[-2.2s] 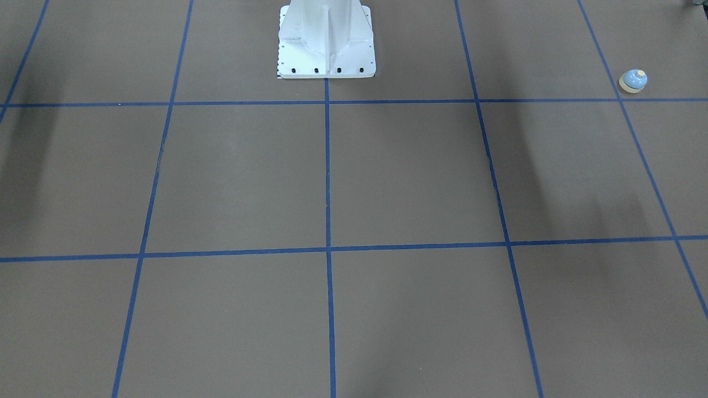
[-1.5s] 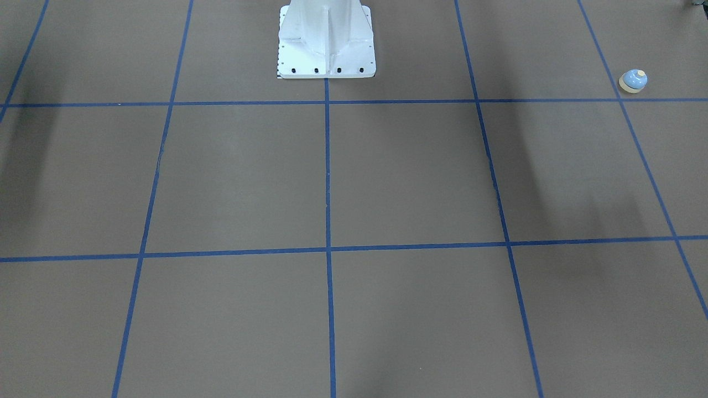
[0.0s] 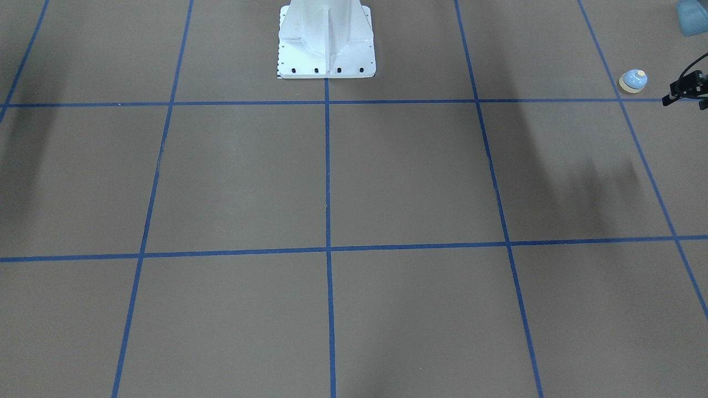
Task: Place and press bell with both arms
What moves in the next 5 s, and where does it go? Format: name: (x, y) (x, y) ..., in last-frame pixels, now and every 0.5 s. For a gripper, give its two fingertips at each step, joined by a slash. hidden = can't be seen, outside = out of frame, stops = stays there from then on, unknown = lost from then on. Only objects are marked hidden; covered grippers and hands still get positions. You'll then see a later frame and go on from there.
robot's left gripper: (699, 107)/(665, 103) (678, 88)/(647, 86) (667, 83)/(637, 81) (649, 83)/(619, 79) (645, 81)/(616, 78) (653, 82)/(622, 79) (652, 85)/(620, 83) (650, 86)/(619, 84) (647, 84)/(617, 82) (641, 83)/(618, 81) (637, 72)/(614, 70)

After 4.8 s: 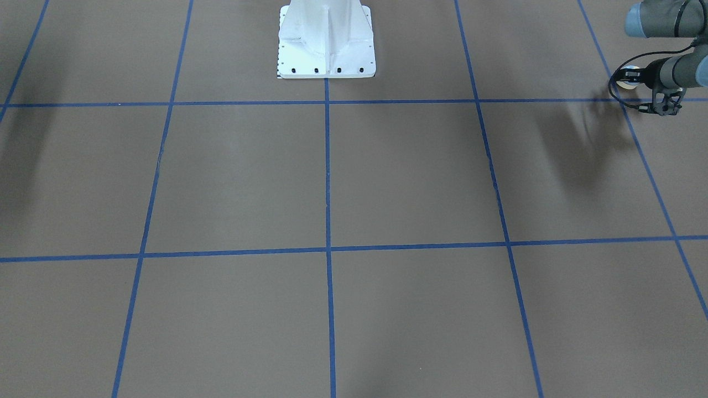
blue and cream bell: (628, 77) (618, 66) (580, 93) (503, 131) (418, 171) (367, 186) (335, 188) (328, 186) (327, 186) (328, 189) (329, 193)
robot's left gripper: (638, 80)/(616, 78) (631, 68)/(607, 65) (595, 93)/(569, 90) (535, 137)/(507, 137) (433, 171)/(404, 176) (376, 188)/(349, 194) (347, 186)/(321, 194) (340, 184)/(314, 191) (339, 185)/(313, 192) stops

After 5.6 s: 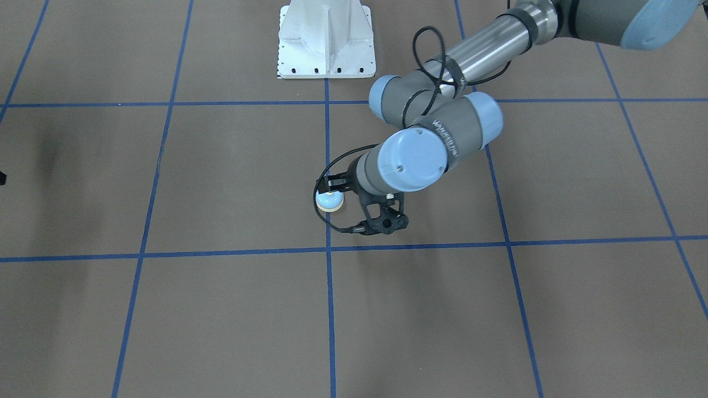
robot's left gripper: (366, 182)/(327, 188) (477, 154)/(440, 153) (574, 143)/(539, 137) (604, 137)/(569, 131) (608, 136)/(573, 130) (610, 136)/(574, 130) (609, 136)/(574, 130) (609, 136)/(574, 130) (612, 136)/(577, 130) (639, 136)/(602, 128) (705, 126)/(664, 117)
robot's right gripper: outside (145, 196)/(98, 205) (258, 178)/(236, 181) (307, 180)/(307, 180) (326, 190)/(326, 190) (328, 195)/(328, 195) (328, 195)/(328, 195) (330, 192)/(330, 192) (271, 180)/(271, 180) (164, 166)/(138, 168) (16, 143)/outside

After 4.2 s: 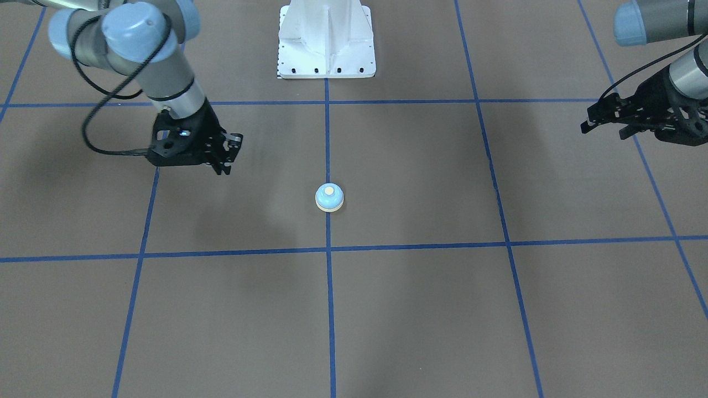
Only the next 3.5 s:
robot's left gripper: (619, 136)/(583, 130) (665, 133)/(627, 125) outside/(683, 115) outside outside outside outside outside
robot's right gripper: (227, 175)/(224, 175) (104, 160)/(67, 164) outside outside outside outside stops

